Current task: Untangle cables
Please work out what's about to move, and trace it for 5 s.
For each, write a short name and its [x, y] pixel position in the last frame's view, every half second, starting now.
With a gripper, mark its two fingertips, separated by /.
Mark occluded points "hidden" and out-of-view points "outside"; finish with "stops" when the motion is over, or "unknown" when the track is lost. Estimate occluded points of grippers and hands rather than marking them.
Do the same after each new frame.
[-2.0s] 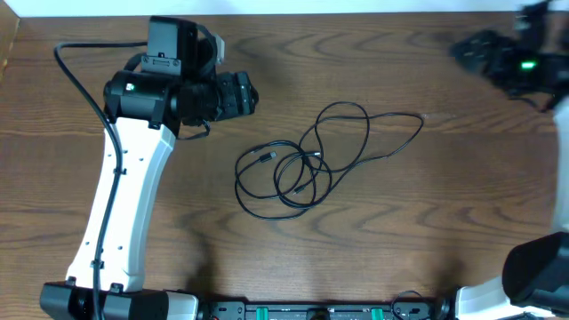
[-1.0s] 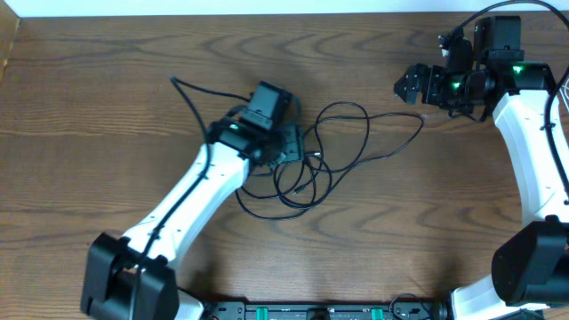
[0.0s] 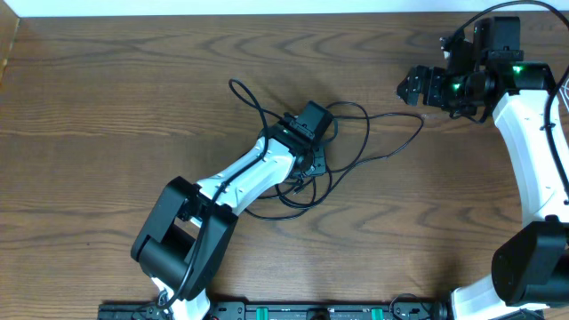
short black cable: [276, 181] [276, 181] [276, 181] [272, 153] [269, 124] [222, 96] [203, 107] [142, 110] [93, 138] [93, 146] [93, 144]
long black cable: [338, 156] [338, 156] [338, 156] [341, 152] [345, 148] [341, 148] [336, 148] [320, 156] [281, 164] [274, 166] [274, 166]
robot's left gripper: [301, 166]/[316, 165] [307, 167]/[319, 165] [311, 171]/[313, 171] [317, 137]/[319, 137] [263, 74]/[266, 74] [190, 28]/[193, 27] [150, 30]/[152, 29] [54, 47]/[57, 45] outside outside outside
robot's right gripper: [399, 90]/[438, 98] [399, 91]/[438, 99] [399, 91]/[438, 100] [399, 91]/[438, 99] [395, 91]/[434, 99] [378, 96]/[417, 101] [339, 109]/[377, 108] [305, 133]/[336, 128] [322, 145]/[349, 142] [281, 138]/[305, 131] [203, 177]/[221, 162]

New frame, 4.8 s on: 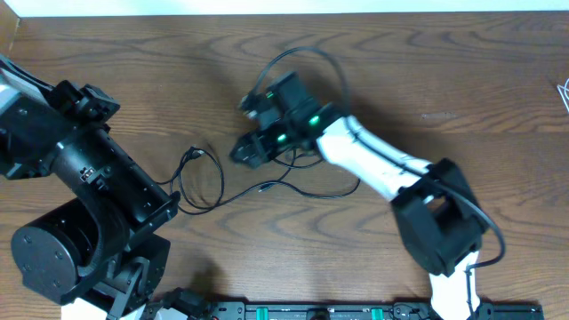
short black cable: [93, 144] [93, 144] [93, 144] [93, 133] [98, 147] [106, 116] [163, 103] [248, 119] [264, 128] [271, 122] [274, 120]
long black cable: [274, 166] [274, 166] [274, 166] [277, 164] [318, 148] [331, 149] [338, 149] [341, 147] [346, 145] stops
robot's left gripper: outside outside outside outside outside [14, 65]/[17, 62] [172, 62]/[175, 62] [270, 84]/[272, 84] [268, 85]/[269, 85] [289, 102]/[289, 102] [289, 104]/[290, 104]
robot's right gripper: [230, 159]/[250, 146] [190, 189]/[207, 173] [176, 202]/[191, 181] [196, 193]/[202, 186] [263, 134]/[263, 134] [317, 110]/[317, 110] [284, 128]/[309, 118] [299, 109]/[323, 96] [313, 94]/[335, 77] [302, 91]/[315, 69] [295, 81]/[305, 61]

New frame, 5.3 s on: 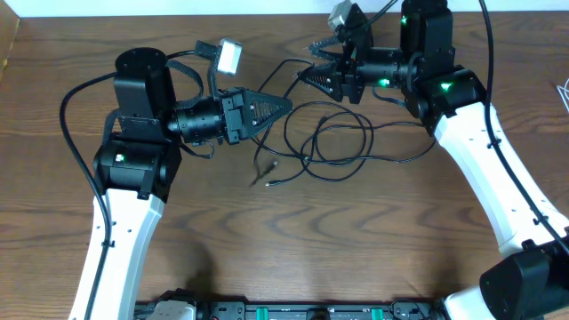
short black cable: [276, 119] [279, 125] [283, 113] [314, 74] [430, 43] [529, 102] hidden hidden [567, 142] stops
robot's left gripper: [289, 104]/[290, 104] [289, 103]/[290, 103] [276, 96]/[292, 96] [250, 102]/[276, 93] [246, 102]/[272, 92] [246, 102]/[272, 92] [246, 106]/[272, 95] [246, 107]/[272, 97] [245, 107]/[271, 96] [238, 107]/[267, 97] [206, 121]/[240, 107]
robot's right gripper: [299, 75]/[309, 53] [299, 64]/[300, 63] [305, 54]/[305, 54] outside outside outside outside outside outside [466, 31]/[502, 47] [375, 77]/[406, 78]

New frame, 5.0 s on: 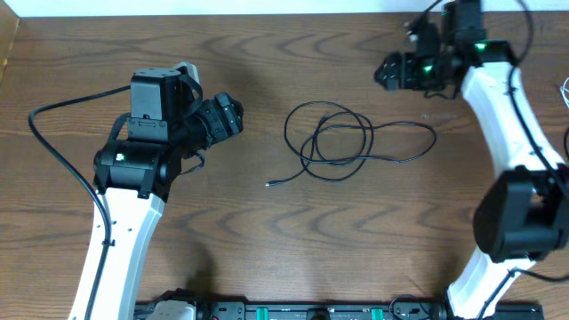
long black cable: [347, 144] [347, 144] [347, 144] [347, 144] [342, 145] [349, 110] [421, 58] [506, 57] [520, 78] [533, 98] [539, 107]
robot's right gripper: [375, 77]/[406, 78] [363, 104]/[391, 105] [349, 125]/[374, 125] [351, 129]/[375, 122] [355, 134]/[365, 129] [366, 97]/[366, 97] outside outside outside [559, 16]/outside outside/[566, 15]

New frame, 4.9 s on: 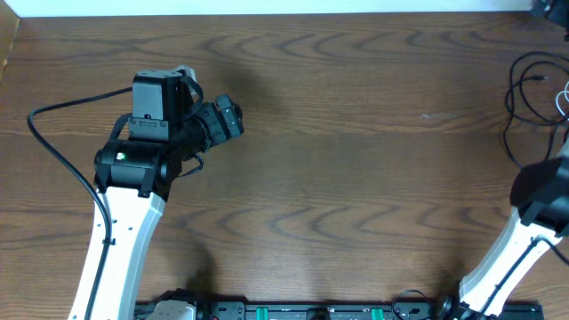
robot's left gripper: [199, 127]/[239, 110] [198, 127]/[239, 110] [198, 127]/[240, 110] [198, 127]/[240, 110] [198, 127]/[240, 110] [198, 127]/[239, 110] [198, 127]/[239, 110] [198, 127]/[239, 110] [198, 127]/[239, 110] [187, 136]/[231, 122] [170, 141]/[215, 136]
robot's right gripper: outside [466, 14]/[515, 22] [447, 46]/[503, 48] [449, 62]/[505, 58] [450, 66]/[513, 49] [437, 143]/[500, 126] [418, 179]/[472, 165] [403, 189]/[452, 172] stops

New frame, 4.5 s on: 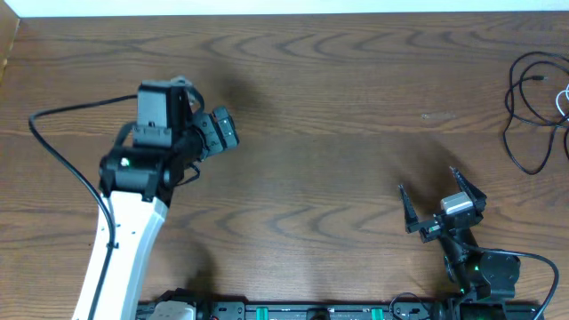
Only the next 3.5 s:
robot's left gripper: [187, 136]/[231, 122] [170, 141]/[215, 136] [170, 174]/[214, 172] [169, 181]/[213, 179] stops

